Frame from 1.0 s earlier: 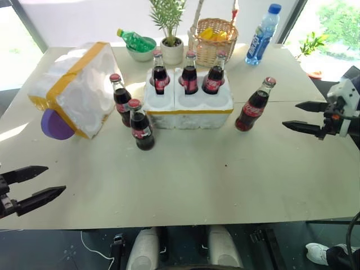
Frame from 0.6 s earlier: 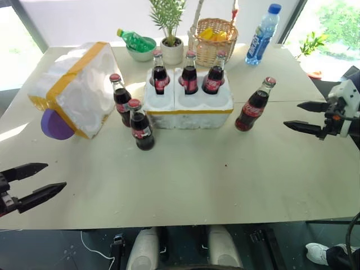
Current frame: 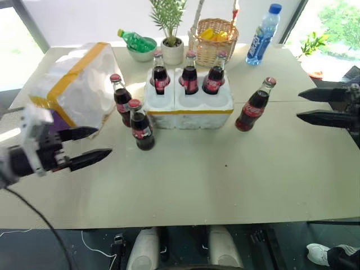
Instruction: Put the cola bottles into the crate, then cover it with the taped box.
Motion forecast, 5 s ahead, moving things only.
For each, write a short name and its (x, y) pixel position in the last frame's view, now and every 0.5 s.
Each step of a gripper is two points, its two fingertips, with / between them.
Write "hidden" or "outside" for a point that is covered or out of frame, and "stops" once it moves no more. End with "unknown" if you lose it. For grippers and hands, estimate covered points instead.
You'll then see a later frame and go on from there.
glass cola bottle: (141, 125) (145, 125) (150, 130) (193, 60) (202, 80) (201, 92) (201, 92) (201, 92) (200, 93) (202, 92) (203, 92)
glass cola bottle: (123, 101) (127, 101) (129, 100) (135, 99) (136, 98) (134, 98) (134, 98) (134, 98) (132, 96) (140, 74) (168, 84)
glass cola bottle: (254, 106) (258, 106) (260, 107) (266, 109) (266, 108) (265, 108) (265, 108) (265, 108) (264, 108) (265, 108) (267, 109)
taped foam box with purple handles: (76, 89) (82, 88) (84, 87) (91, 86) (92, 86) (91, 86) (91, 86) (91, 86) (89, 87) (91, 86) (92, 85)
left gripper: (98, 129)/(112, 150) (144, 120)/(154, 137) (151, 128)/(159, 142) (198, 64)/(208, 76) (204, 80)/(212, 90) (197, 87)/(207, 100) (174, 89)/(184, 100) (151, 91)/(161, 100) (135, 90)/(146, 99) (146, 69)/(157, 81) (171, 79)/(181, 89)
right gripper: (298, 94)/(296, 115) (283, 95)/(282, 119) (278, 94)/(274, 115) (274, 99)/(268, 118) (275, 100)/(266, 119) (269, 101)/(259, 120) (262, 100)/(252, 119) (255, 100)/(246, 118) (252, 99)/(244, 117) (259, 100)/(248, 117) (260, 102)/(249, 116)

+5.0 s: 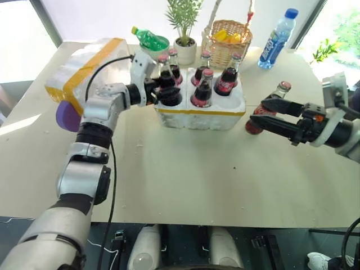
glass cola bottle: (203, 92) (198, 92) (198, 92) (195, 92) (192, 92) (191, 92) (191, 92) (190, 92) (192, 92) (197, 92) hidden
glass cola bottle: (168, 84) (166, 92) (165, 92) (163, 92) (160, 92) (159, 92) (158, 92) (158, 92) (160, 92) (164, 91) hidden
glass cola bottle: (267, 109) (262, 107) (261, 107) (252, 100) (233, 85) (221, 87) (218, 91) (218, 92) (220, 92) (225, 93) hidden
taped foam box with purple handles: (92, 85) (85, 86) (86, 87) (82, 87) (78, 88) (76, 88) (77, 87) (77, 87) (91, 63) (124, 5) (156, 36)
left gripper: (171, 79)/(181, 89) (154, 74)/(167, 92) (142, 100)/(151, 123) (140, 99)/(150, 121) (137, 99)/(148, 121) (106, 98)/(120, 120) (64, 101)/(81, 120) (64, 113)/(75, 124) (71, 93)/(77, 100) (84, 28)/(88, 33) (105, 43)/(108, 57)
right gripper: (260, 102)/(249, 116) (274, 110)/(256, 121) (271, 111)/(253, 118) (253, 101)/(237, 106) (233, 88)/(217, 95) (237, 81)/(222, 94) (256, 73)/(241, 92) (249, 76)/(239, 97) (252, 80)/(242, 102) (264, 88)/(253, 107) (269, 90)/(256, 107)

